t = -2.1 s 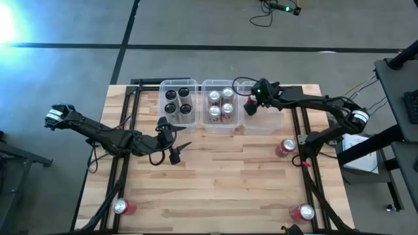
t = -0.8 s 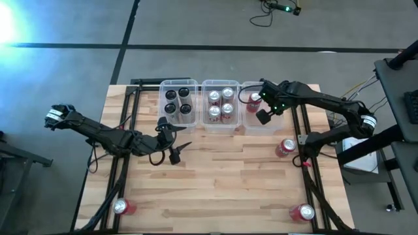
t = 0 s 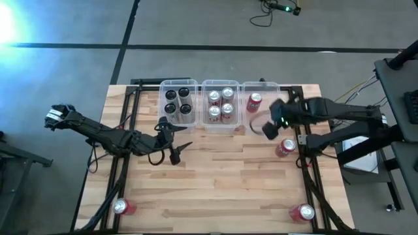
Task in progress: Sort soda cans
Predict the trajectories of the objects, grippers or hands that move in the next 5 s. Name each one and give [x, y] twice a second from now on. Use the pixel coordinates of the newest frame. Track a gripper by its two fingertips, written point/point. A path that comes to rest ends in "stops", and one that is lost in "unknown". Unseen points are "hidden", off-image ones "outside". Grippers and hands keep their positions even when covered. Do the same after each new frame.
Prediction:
red soda can: [285, 148] [285, 148] [285, 148] [283, 151] [278, 155] [277, 157] [278, 158] [278, 158] [268, 157] [258, 140] [258, 106]
left gripper: [187, 127]/[193, 142] [192, 131]/[195, 147] [196, 134]/[199, 150] stops
right gripper: [276, 115]/[271, 131] [282, 134]/[277, 151] [281, 135]/[274, 153] [277, 137]/[271, 156] [273, 141]/[267, 160] [272, 143]/[266, 162] [274, 146]/[268, 164] [278, 148]/[272, 164] [271, 149]/[266, 164] [262, 132]/[258, 147] [261, 99]/[258, 114]

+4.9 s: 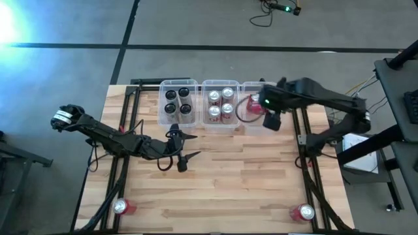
left gripper: [198, 136]/[201, 151] [198, 136]/[201, 151] [197, 136]/[201, 151] [197, 136]/[201, 151] [197, 136]/[201, 151] [197, 135]/[201, 151] [197, 135]/[201, 151] [206, 142]/[208, 159] [222, 158]/[223, 175] [236, 179]/[235, 195] [238, 186]/[238, 203]
right gripper: [262, 99]/[259, 114] [259, 99]/[257, 114] [261, 99]/[261, 114] [262, 100]/[262, 115] [262, 99]/[261, 116] [262, 98]/[260, 116] [261, 97]/[258, 116] [265, 141]/[268, 158] [285, 190]/[299, 203] [297, 204]/[313, 217] [296, 203]/[312, 218]

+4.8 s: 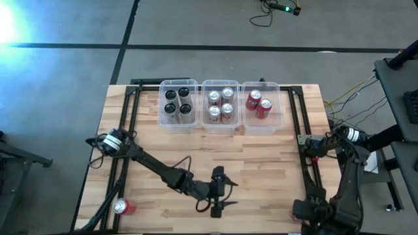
red soda can: [302, 213] [302, 213] [301, 211] hidden hidden [257, 110] [256, 113] stops
left gripper: [238, 185]/[238, 202] [238, 187]/[238, 204] [233, 193]/[232, 211] [214, 165]/[216, 180] [204, 166]/[207, 180] [201, 166]/[203, 179] [199, 165]/[202, 178] [199, 165]/[202, 178] [199, 164]/[202, 177] [199, 163]/[202, 176] [184, 155]/[184, 170]
right gripper: [297, 203]/[313, 218] [296, 204]/[310, 219] [297, 204]/[308, 217] [276, 178]/[285, 190] [253, 110]/[254, 125] [257, 102]/[256, 117] [257, 105]/[255, 120] [255, 107]/[253, 122] [255, 106]/[254, 123] [255, 104]/[254, 123] [254, 102]/[251, 121]

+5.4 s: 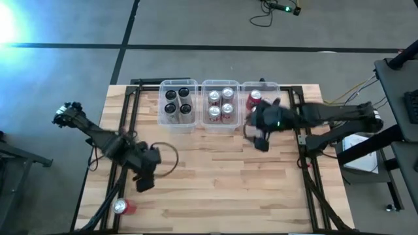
red soda can: [125, 207] hidden [125, 207] [125, 208] hidden hidden [187, 181] [201, 178] [206, 177] stops
left gripper: [159, 161]/[153, 176] [134, 188]/[123, 204] [124, 198]/[113, 217] [125, 200]/[118, 216] [141, 195]/[133, 211] [157, 190]/[148, 205] [182, 176]/[179, 192] [199, 170]/[197, 186] [205, 170]/[202, 185] stops
right gripper: [250, 114]/[246, 130] [234, 141]/[231, 161] [225, 147]/[222, 166] [225, 147]/[222, 166] [225, 149]/[222, 169] [224, 151]/[222, 171] [222, 161]/[223, 181] [214, 166]/[214, 186] [209, 169]/[209, 185] stops

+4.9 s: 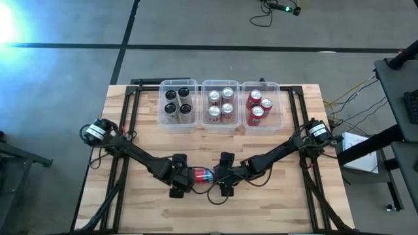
red soda can: [206, 176] [209, 175] [210, 174] [212, 173] [216, 171] [220, 171] [219, 173] [219, 174] [232, 154] [257, 118] [268, 105]
left gripper: [202, 168]/[200, 185] [208, 164]/[210, 183] [212, 165]/[212, 182] [213, 166]/[213, 181] [217, 164]/[217, 179] [221, 163]/[222, 180] [221, 165]/[222, 181] [221, 165]/[221, 183] [214, 159]/[215, 178] [203, 152]/[206, 169] [201, 150]/[204, 166]
right gripper: [208, 168]/[209, 183] [208, 168]/[209, 182] [209, 167]/[209, 183] [214, 164]/[215, 182] [225, 159]/[226, 179] [224, 160]/[226, 180] [218, 163]/[220, 182] [216, 166]/[219, 182] [231, 147]/[233, 162] [259, 111]/[256, 125] [271, 98]/[266, 112]

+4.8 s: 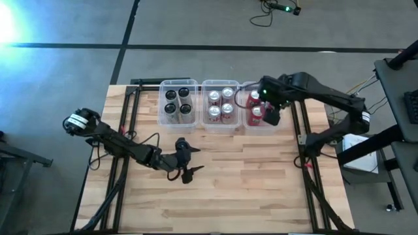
red soda can: [270, 104] [265, 106] [266, 114] [265, 118] stops
left gripper: [201, 150]/[204, 166] [201, 151]/[204, 167] [201, 149]/[204, 166] [201, 154]/[204, 171] [200, 157]/[202, 174] [190, 152]/[192, 169] [187, 148]/[189, 165] [178, 138]/[180, 155] [166, 127]/[169, 143] stops
right gripper: [272, 97]/[268, 112] [268, 99]/[263, 114] [270, 106]/[264, 120] [270, 111]/[262, 124] [271, 110]/[260, 125] [266, 97]/[256, 112] [234, 120]/[231, 131] [236, 129]/[235, 137] [247, 133]/[248, 138] [258, 134]/[258, 137] [265, 136]/[265, 137]

